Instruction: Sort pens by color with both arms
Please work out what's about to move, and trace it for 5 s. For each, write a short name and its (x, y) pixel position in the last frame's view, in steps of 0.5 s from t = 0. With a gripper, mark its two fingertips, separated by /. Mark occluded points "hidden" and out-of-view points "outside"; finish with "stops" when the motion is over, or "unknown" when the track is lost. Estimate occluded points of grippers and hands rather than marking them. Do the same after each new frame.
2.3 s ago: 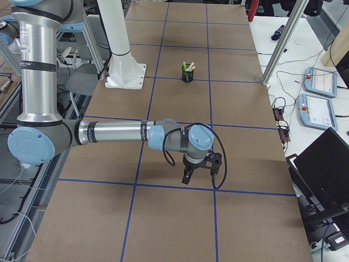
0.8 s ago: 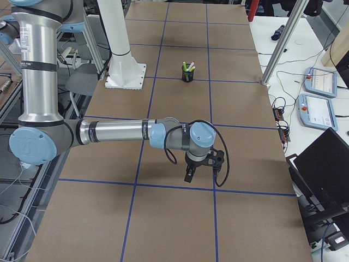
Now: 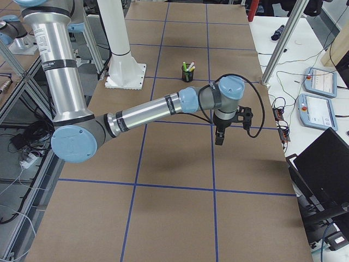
robot's left gripper: outside (210, 2)/(209, 7) (209, 15)/(208, 20) (207, 21)/(206, 25) stops
robot's right gripper: (218, 127)/(216, 145) (224, 98)/(223, 113) (206, 78)/(206, 92) (190, 67)/(193, 80) (187, 64)/(191, 75) (189, 65)/(192, 74) (187, 65)/(189, 73) (186, 66)/(187, 72) (187, 67)/(188, 71) stops

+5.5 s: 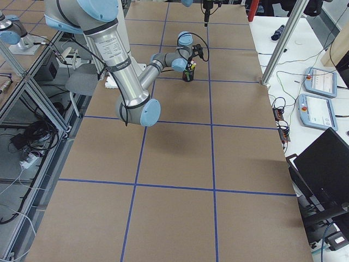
blue marker: hidden hidden (211, 57) (233, 67) (241, 76) (240, 83) (237, 87) (235, 90) stops
robot's left gripper: (207, 21)/(206, 26) (207, 21)/(206, 26) (208, 21)/(206, 25) (208, 21)/(206, 26) (208, 21)/(206, 26) (208, 22)/(206, 26) (209, 23)/(207, 27) (209, 25)/(207, 29) (199, 37)/(197, 39) (192, 49)/(191, 52) (194, 56)/(192, 58)
robot's right gripper: (187, 67)/(187, 69) (191, 56)/(192, 58) (207, 49)/(207, 52) (230, 63)/(230, 65) (238, 75)/(239, 76) (234, 81)/(234, 82) (233, 76)/(234, 81) (236, 66)/(239, 75) (235, 67)/(236, 78) (229, 71)/(230, 82) (227, 70)/(228, 81)

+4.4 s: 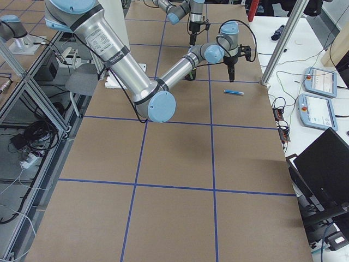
robot's left gripper: (193, 47)/(191, 50) (193, 55)/(191, 58) (194, 57)/(193, 59) (194, 57)/(193, 59) (193, 57)/(192, 60) (192, 59)/(191, 60) (192, 59)/(191, 61) (192, 60)/(191, 61) (192, 60)/(191, 61) (192, 59)/(191, 60) (192, 55)/(192, 56)

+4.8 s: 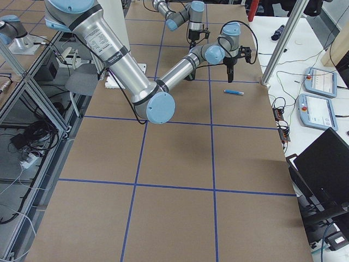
white marker with red cap: hidden hidden (200, 44) hidden hidden hidden hidden (235, 70) (230, 77) (226, 81) (226, 81)
robot's left gripper: (191, 58)/(191, 58) (194, 50)/(194, 51) (207, 33)/(207, 33) (225, 32)/(225, 32) (228, 44)/(229, 45) (231, 56)/(232, 57) (231, 63)/(232, 65) (230, 66)/(231, 68) (229, 65)/(231, 69) (230, 61)/(231, 68) (235, 56)/(234, 64)
robot's right gripper: (229, 71)/(230, 82) (229, 70)/(230, 82) (229, 70)/(230, 82) (227, 70)/(228, 82) (227, 71)/(228, 82) (227, 71)/(228, 83) (227, 72)/(228, 84) (227, 72)/(228, 84) (226, 73)/(227, 84) (226, 72)/(227, 84) (222, 67)/(223, 79)

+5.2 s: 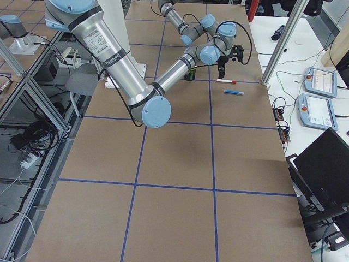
green marker: (191, 72) (191, 72) (191, 72) (191, 72) (191, 72) (191, 72) (191, 72) (192, 69) (195, 65) (209, 59) (223, 54)
robot's left gripper: (236, 53)/(235, 61) (236, 46)/(234, 52) (234, 42)/(232, 47) (233, 42)/(231, 47) (233, 42)/(231, 47) (233, 42)/(231, 47) (233, 42)/(231, 47) (233, 42)/(231, 47) (233, 42)/(231, 47) (232, 41)/(230, 46) (230, 39)/(228, 44)
robot's right gripper: (219, 66)/(220, 78) (210, 66)/(211, 78) (202, 58)/(203, 69) (194, 56)/(196, 64) (192, 60)/(193, 67) (192, 64)/(193, 68) (191, 66)/(192, 68) (191, 66)/(192, 67) (194, 56)/(194, 57) (204, 45)/(205, 47) (219, 47)/(220, 48)

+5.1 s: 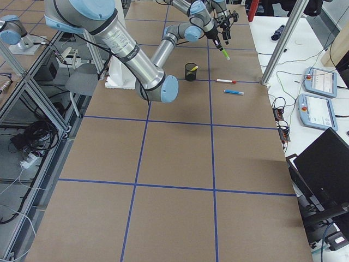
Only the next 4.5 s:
green marker: (225, 53) (227, 59) (229, 64) (232, 70) (229, 74) (227, 77) stops
robot's left gripper: (230, 39)/(228, 44) (229, 39)/(227, 44) (229, 37)/(228, 42) (229, 36)/(228, 41) (229, 36)/(228, 41) (229, 36)/(228, 41) (229, 37)/(228, 42) (222, 43)/(222, 50) (208, 56)/(209, 64) (200, 63)/(201, 70)
robot's right gripper: (221, 48)/(222, 49) (231, 54)/(232, 56) (230, 61)/(230, 62) (227, 66)/(228, 67) (226, 66)/(227, 67) (225, 55)/(228, 61) (228, 57)/(232, 64) (231, 67)/(234, 78) (231, 79)/(231, 90) (229, 82)/(230, 94)

